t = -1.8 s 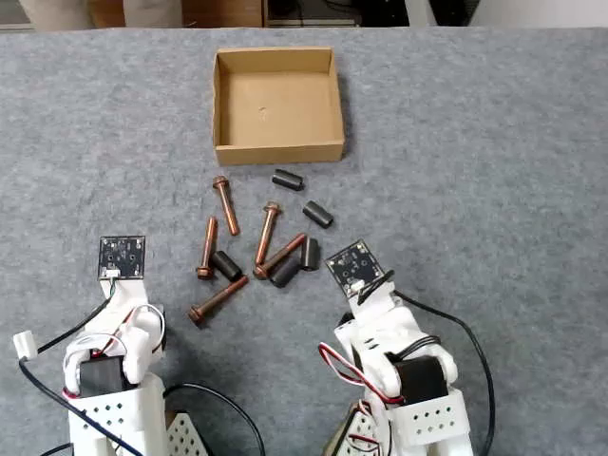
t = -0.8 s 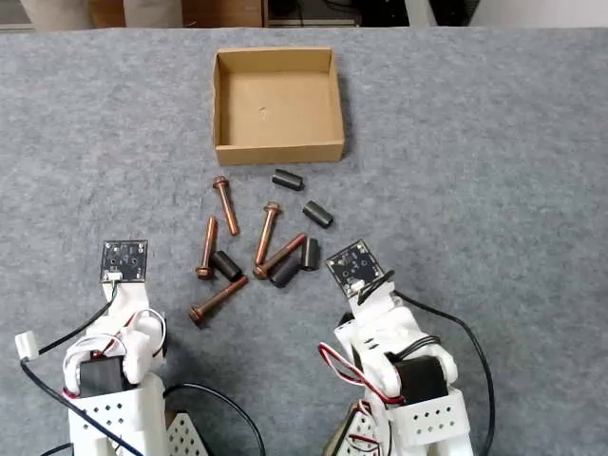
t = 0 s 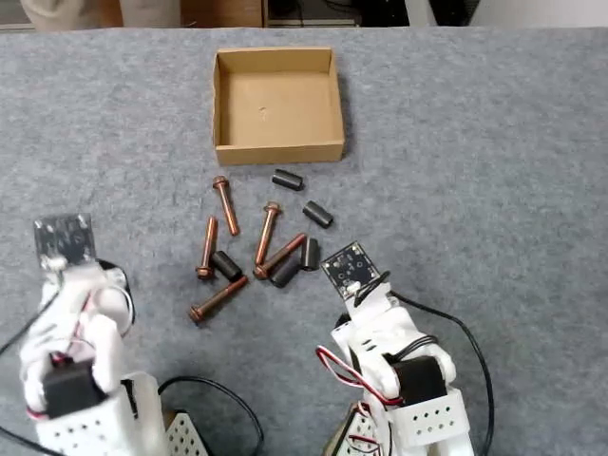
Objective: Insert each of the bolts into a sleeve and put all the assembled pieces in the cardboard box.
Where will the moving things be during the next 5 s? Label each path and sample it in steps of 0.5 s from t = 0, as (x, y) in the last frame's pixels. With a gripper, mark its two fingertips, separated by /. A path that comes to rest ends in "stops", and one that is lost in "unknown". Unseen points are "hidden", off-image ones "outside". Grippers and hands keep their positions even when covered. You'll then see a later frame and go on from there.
copper bolt: (225, 204) (225, 204) (225, 204) (226, 204) (228, 205) (229, 205) (211, 192) (146, 203) (68, 248) (60, 261) (60, 261)
left gripper: (97, 263)/(107, 263) (140, 216)/(160, 214) (181, 200)/(209, 190) (204, 205)/(233, 194) (213, 205)/(236, 199) (220, 203)/(236, 199) (204, 186)/(218, 184) (138, 196)/(152, 193) (59, 243)/(74, 238) (50, 258)/(66, 253) (50, 258)/(66, 253)
right gripper: (343, 319)/(351, 315) (361, 293)/(370, 289) (378, 272)/(389, 269) (386, 266)/(401, 262) (387, 269)/(405, 264) (385, 274)/(405, 268) (362, 262)/(384, 253) (296, 260)/(319, 243) (226, 277)/(248, 253) (218, 274)/(239, 254) (221, 273)/(235, 258)

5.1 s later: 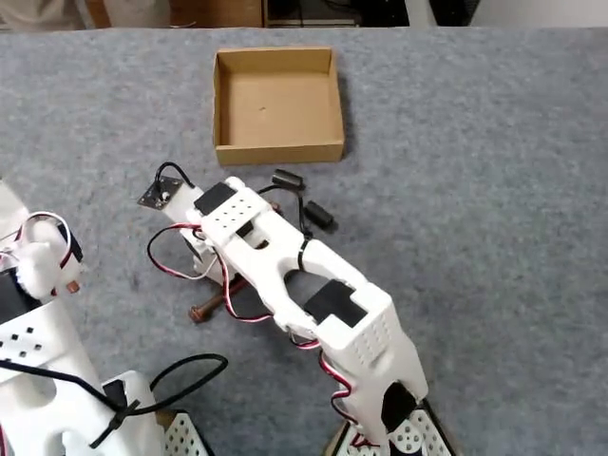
copper bolt: (60, 261) (61, 266) (64, 239) (68, 212) (153, 190) (222, 175) (239, 176) (241, 179) (243, 180) (252, 191) (253, 197)
left gripper: (50, 258)/(66, 253) (51, 261)/(67, 256) (55, 237)/(72, 231) (59, 212)/(77, 206) (142, 190)/(163, 186) (210, 174)/(232, 171) (228, 172)/(250, 171) (231, 175)/(252, 174) (233, 177)/(254, 176) (241, 185)/(262, 185) (241, 192)/(263, 192)
right gripper: (221, 273)/(235, 258) (226, 274)/(239, 260) (249, 283)/(265, 269) (273, 293)/(290, 278) (257, 271)/(278, 257) (242, 251)/(265, 237) (242, 248)/(266, 234) stops

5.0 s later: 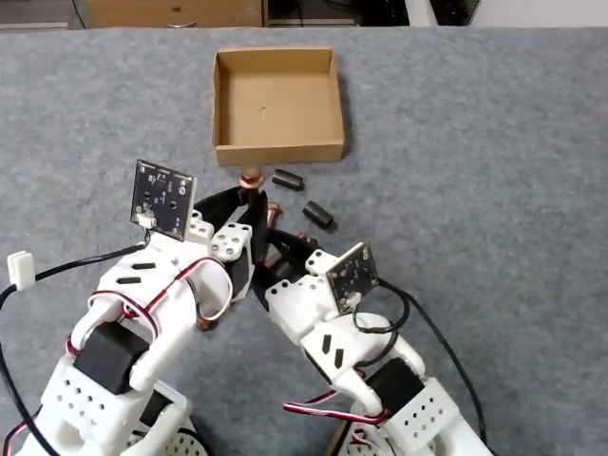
copper bolt: (253, 197) (250, 211) (253, 238) (271, 180) (290, 122) hidden hidden (258, 127) (258, 127) (258, 127) hidden
black sleeve: hidden hidden (254, 242) (271, 185) (289, 127) hidden hidden (257, 123) (257, 123) (257, 123) hidden
left gripper: (241, 192)/(263, 192) (237, 200)/(260, 199) (232, 226)/(267, 234) (175, 231)/(198, 235) (118, 236)/(130, 236) (98, 255)/(107, 254) (92, 267)/(106, 265) (94, 265)/(121, 258) (97, 263)/(125, 256) (132, 250)/(162, 246) (176, 237)/(205, 235)
right gripper: (245, 247)/(268, 233) (244, 248)/(267, 234) (244, 250)/(267, 236) (260, 191)/(284, 181) (275, 132)/(301, 127) (270, 107)/(293, 104) (266, 114)/(290, 110) (271, 158)/(302, 149) (257, 211)/(287, 200) (286, 203)/(314, 192) (325, 207)/(354, 195)

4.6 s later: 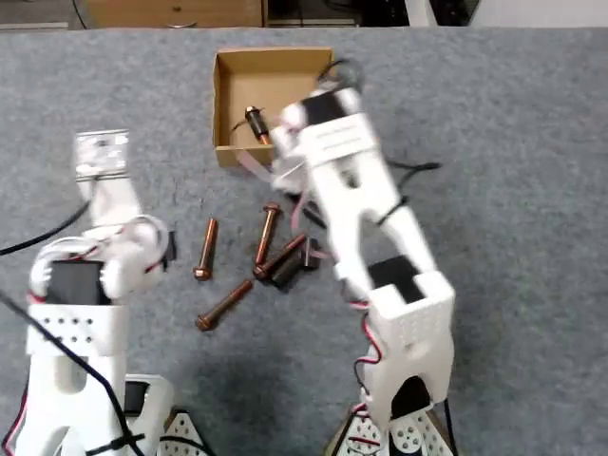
copper bolt: (267, 233) (267, 233) (267, 233) (267, 233) (260, 227) (243, 211) (199, 219) (161, 249) (145, 261) (141, 252) (119, 193)
left gripper: (141, 247)/(171, 243) (184, 235)/(214, 233) (228, 222)/(257, 223) (257, 219)/(284, 219) (254, 216)/(274, 218) (238, 199)/(255, 202) (195, 203)/(210, 206) (154, 235)/(170, 235) (137, 247)/(153, 247) (133, 236)/(149, 236) (110, 183)/(130, 179)
right gripper: (294, 198)/(322, 187) (333, 209)/(362, 197) (372, 221)/(401, 207) (395, 228)/(425, 213) (389, 226)/(417, 210) (373, 225)/(400, 206) (340, 231)/(358, 205) (320, 226)/(339, 203) (313, 218)/(327, 201) (313, 214)/(324, 199) (312, 204)/(329, 190)

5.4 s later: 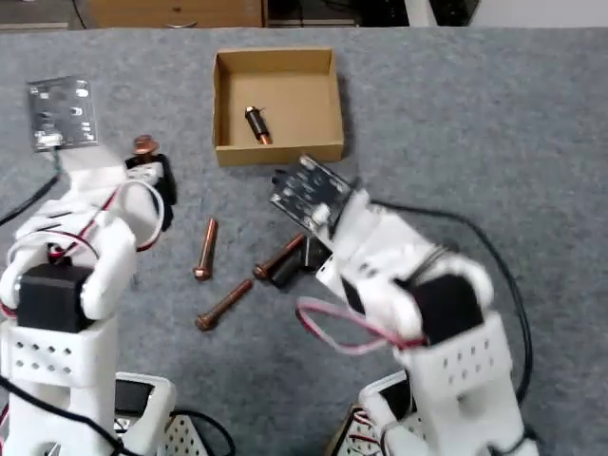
copper bolt: (149, 170) (183, 153) (224, 170) (248, 184) (241, 187) (230, 190) (231, 187) (230, 184) (226, 185) stops
left gripper: (139, 162)/(160, 158) (171, 144)/(194, 140) (211, 159)/(235, 158) (236, 172)/(260, 173) (228, 173)/(251, 174) (215, 176)/(238, 174) (215, 173)/(238, 171) (213, 172)/(237, 169) (206, 174)/(231, 171) (199, 177)/(225, 173) (209, 181)/(231, 178)
right gripper: (316, 247)/(337, 235) (256, 242)/(280, 231) (232, 245)/(257, 232) (232, 243)/(256, 230) (231, 239)/(255, 225) stops

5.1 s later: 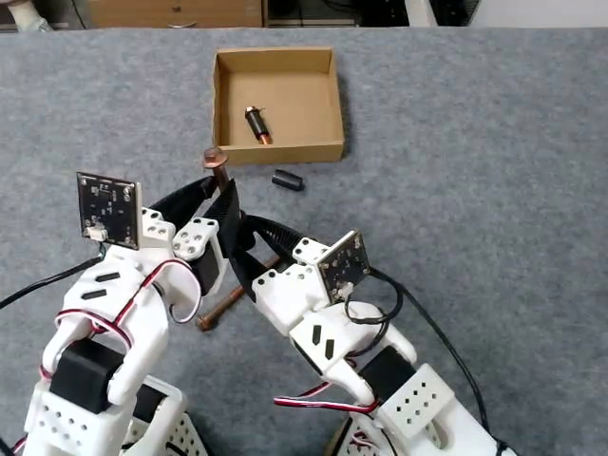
copper bolt: (224, 181) (219, 178) (250, 167) (256, 193) (269, 146) (285, 79) (287, 101) (310, 103) (323, 105) stops
black sleeve: (241, 233) (241, 229) (252, 206) (255, 202) (268, 149) (285, 82) (287, 101) hidden (323, 122) stops
left gripper: (212, 182)/(233, 180) (204, 191)/(234, 189) (174, 198)/(205, 197) (167, 199)/(199, 198) (153, 196)/(174, 195) (136, 192)/(144, 192) (101, 189)/(108, 189) (104, 190)/(111, 191) (104, 196)/(112, 196) (104, 218)/(128, 213) (104, 231)/(138, 223)
right gripper: (229, 236)/(252, 222) (229, 233)/(252, 219) (238, 207)/(264, 196) (239, 202)/(269, 191) (254, 146)/(281, 139) (272, 77)/(295, 73) (271, 83)/(299, 77) (276, 89)/(317, 76) (294, 143)/(336, 123) (297, 173)/(335, 156) (298, 190)/(334, 176)

